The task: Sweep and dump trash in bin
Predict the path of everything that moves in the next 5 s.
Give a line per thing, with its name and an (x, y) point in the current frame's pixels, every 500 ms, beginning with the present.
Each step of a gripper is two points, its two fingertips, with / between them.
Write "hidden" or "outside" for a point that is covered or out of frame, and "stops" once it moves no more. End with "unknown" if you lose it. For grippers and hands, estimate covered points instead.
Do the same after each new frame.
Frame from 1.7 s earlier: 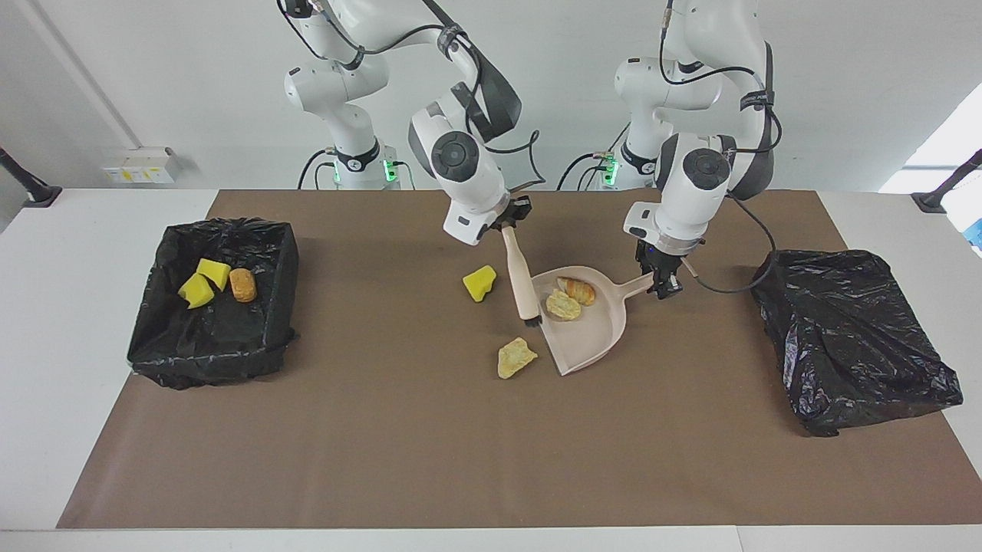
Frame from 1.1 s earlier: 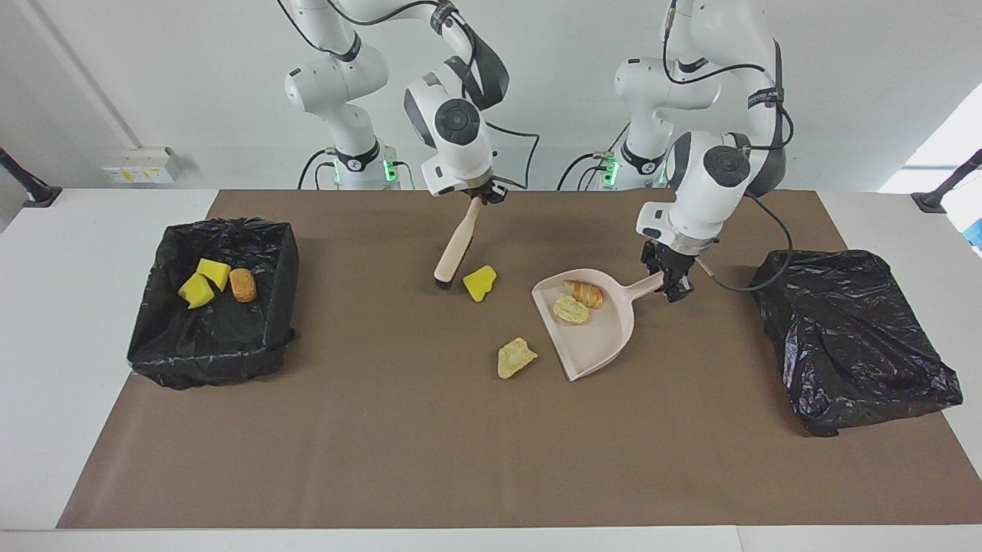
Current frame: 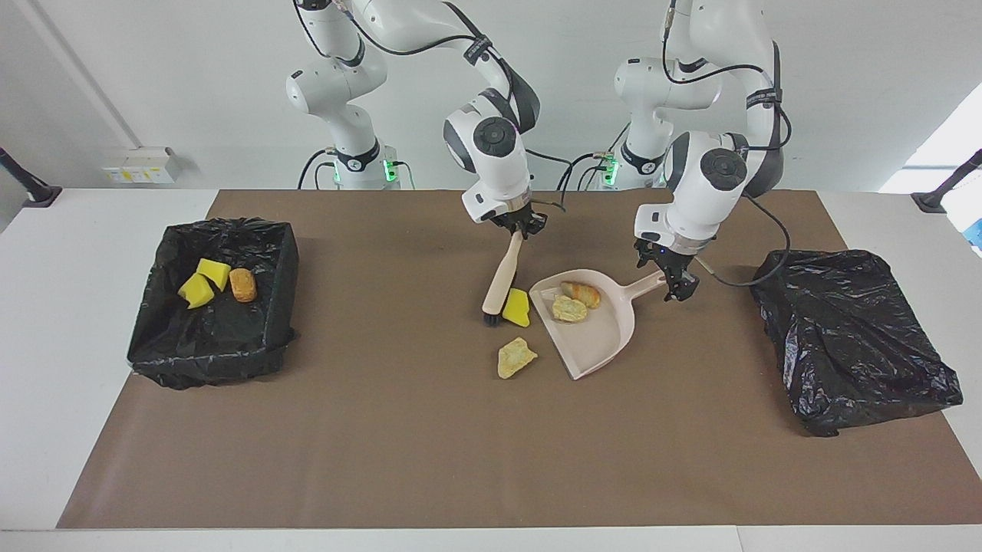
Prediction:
beige hand brush: (503, 276) (473, 296) (464, 317) (507, 311) (532, 299) (522, 293) (500, 270) (521, 247) (544, 232) stops
beige dustpan: (588, 317) (588, 317) (588, 317) (588, 317) (589, 319) (593, 322) (617, 330) (707, 317) (809, 301) (870, 297) (891, 299)
yellow sponge piece: (516, 308) (518, 311) (519, 313) (539, 305) (563, 300) (579, 300) (599, 309) (685, 296) (781, 280) (834, 280) (842, 289)
pale yellow wedge-shaped scrap: (516, 357) (516, 357) (516, 357) (548, 343) (581, 331) (599, 329) (624, 338) (714, 326) (816, 311) (876, 306) (887, 308)
pale oval bread piece: (569, 310) (569, 310) (569, 310) (573, 308) (591, 309) (613, 314) (639, 320) (732, 308) (836, 293) (896, 287) (905, 288)
golden-brown pastry scrap: (582, 293) (580, 293) (580, 293) (582, 293) (590, 292) (601, 291) (622, 298) (711, 285) (810, 269) (861, 266) (867, 270)
robot's left gripper: (641, 270)/(665, 299) (646, 282)/(654, 292) (647, 282)/(654, 293) (647, 282)/(654, 293) (647, 282)/(654, 293) (654, 284)/(662, 295) (691, 284)/(702, 295) (774, 264)/(786, 275) (881, 261)/(894, 273) (946, 251)/(962, 262) (968, 243)/outside
robot's right gripper: (508, 237)/(519, 238) (469, 240)/(480, 239) (434, 279)/(445, 277) (478, 273)/(488, 270) (531, 253)/(541, 249) (495, 247)/(506, 244) (490, 206)/(502, 205) (519, 187)/(530, 187) (533, 201)/(543, 200) (519, 194)/(551, 194) (477, 193)/(518, 187)

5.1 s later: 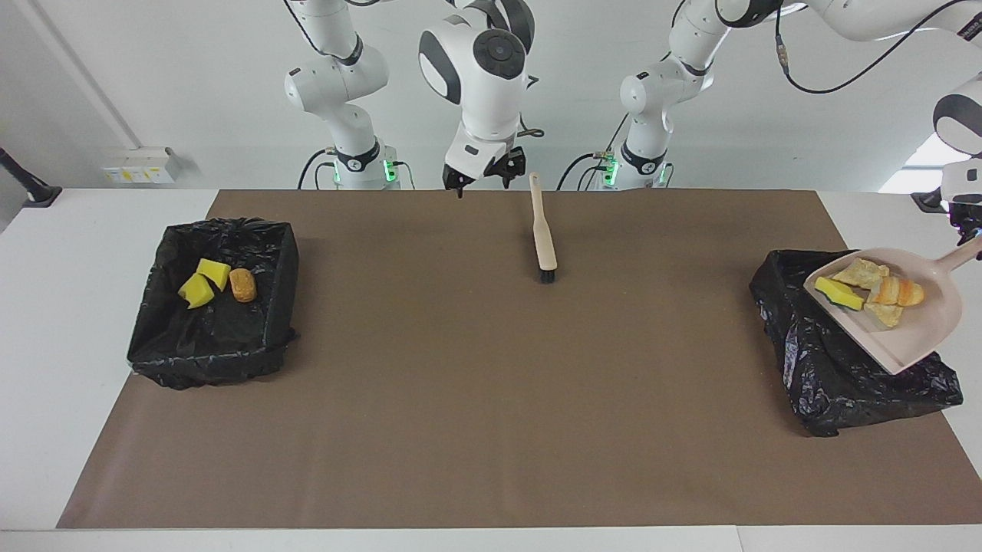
beige dustpan: (891, 302) (902, 300) (925, 294) (921, 296) (874, 322) (781, 329) (655, 343) (543, 354) (520, 357) stops
yellow sponge piece: (839, 293) (811, 304) (814, 309) (815, 310) hidden (815, 310) stops
pale yellow wedge-shaped scrap: (884, 311) (847, 325) (851, 328) (852, 328) hidden (852, 328) stops
pale oval bread piece: (901, 291) (829, 301) (808, 289) stops
golden-brown pastry scrap: (862, 273) (838, 286) (838, 290) (838, 291) hidden (838, 291) stops
robot's left gripper: (969, 245)/outside outside outside outside (896, 243)/(916, 250) (736, 251)/(752, 255) (578, 276)/(593, 279) (524, 288)/(538, 291) (517, 290)/(531, 292) (525, 294)/(555, 298) (595, 293)/(639, 291)
robot's right gripper: (461, 195)/(503, 186) (380, 211)/(428, 199) (301, 224)/(354, 217) (222, 224)/(279, 226) (208, 192)/(264, 195) stops

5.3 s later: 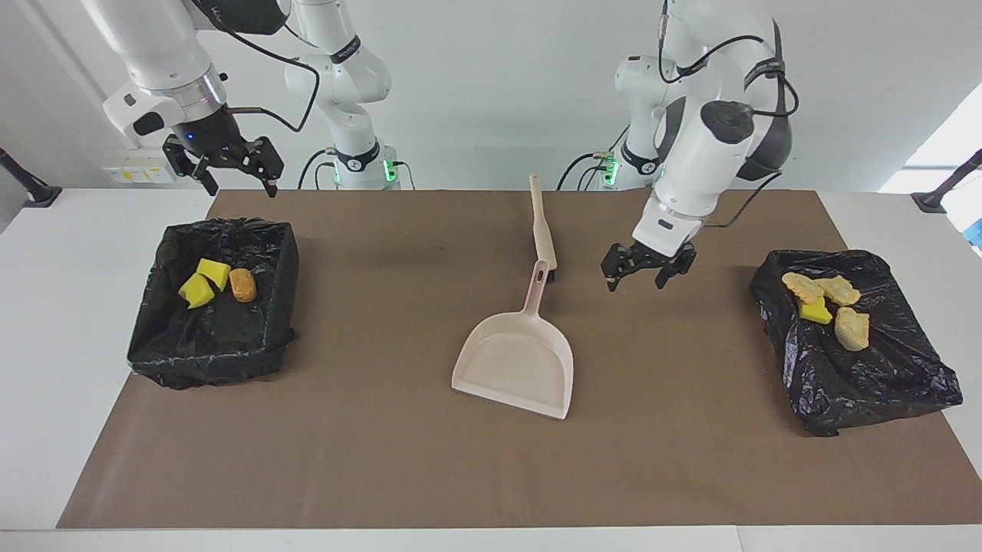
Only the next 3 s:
robot's left gripper: (651, 279)/(695, 278) (715, 255)/(762, 259) (752, 235)/(802, 238) (766, 204)/(818, 205) (761, 196)/(813, 195) (753, 192)/(805, 191) (754, 192)/(806, 191)

